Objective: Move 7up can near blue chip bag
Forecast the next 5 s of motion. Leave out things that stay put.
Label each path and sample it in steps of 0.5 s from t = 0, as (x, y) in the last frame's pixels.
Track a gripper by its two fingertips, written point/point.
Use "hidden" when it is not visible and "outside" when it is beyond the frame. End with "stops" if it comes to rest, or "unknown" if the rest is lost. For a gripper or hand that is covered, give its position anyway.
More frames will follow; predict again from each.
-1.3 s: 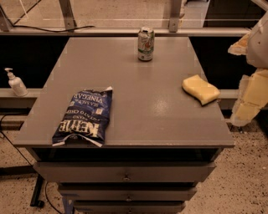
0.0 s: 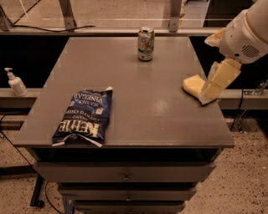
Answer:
7up can: (146, 44) (146, 44) (146, 44) (146, 44) (146, 44) (146, 44) (146, 44) (147, 44) (149, 47) (153, 50) (152, 52)
robot gripper: (204, 101)/(206, 41) (190, 87)/(198, 38) (185, 83)/(194, 37) (170, 74)/(183, 35) (156, 67)/(170, 35) (146, 62)/(162, 34) (139, 54)/(151, 35) (138, 46)/(143, 37) (141, 49)/(146, 40) (144, 52)/(148, 42) (143, 55)/(147, 44)

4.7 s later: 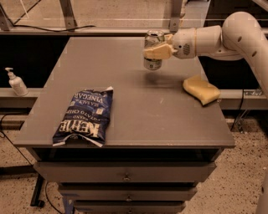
7up can: (154, 50) (151, 52) (141, 62) (134, 73) (131, 74) (131, 75) (131, 75) (130, 76) (130, 76) (128, 79) (124, 83)
robot gripper: (145, 53)/(149, 43) (141, 55)/(146, 45) (131, 65)/(137, 54) (124, 77)/(129, 66) (122, 79)/(127, 66) (122, 79)/(127, 67) (121, 80)/(127, 68) (120, 83)/(128, 67) (119, 91)/(132, 63) (118, 106)/(131, 72) (120, 114)/(132, 78)

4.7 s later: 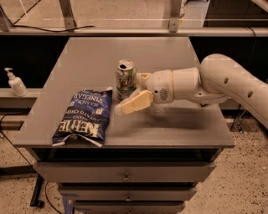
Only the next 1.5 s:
7up can: (126, 80) (123, 84) stops
robot gripper: (118, 110)/(130, 75) (120, 116)/(133, 80) (138, 113)/(153, 72) (155, 109)/(172, 62)

